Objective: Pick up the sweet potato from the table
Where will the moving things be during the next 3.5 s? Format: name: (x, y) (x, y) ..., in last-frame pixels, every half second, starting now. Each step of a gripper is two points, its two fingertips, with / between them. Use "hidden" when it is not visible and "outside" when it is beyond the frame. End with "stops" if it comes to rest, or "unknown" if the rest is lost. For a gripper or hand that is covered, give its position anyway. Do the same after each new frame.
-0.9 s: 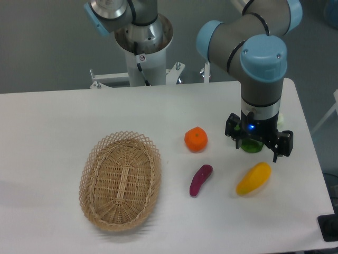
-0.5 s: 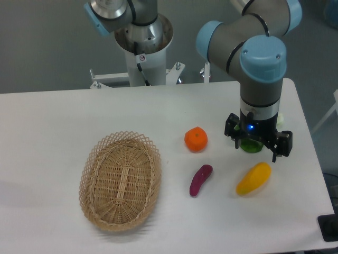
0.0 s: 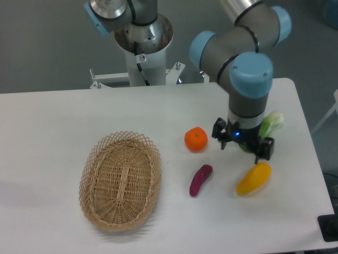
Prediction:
purple sweet potato: (200, 180) (200, 180) (200, 180) (201, 180) (207, 181) (212, 181) (216, 173) (218, 165)
gripper: (259, 158)/(228, 145) (232, 168)/(206, 154) (221, 176)/(197, 162) (217, 177)/(193, 163) (208, 176)/(203, 173) (211, 176)/(207, 173) (229, 165)/(223, 162) (224, 156)/(217, 152)

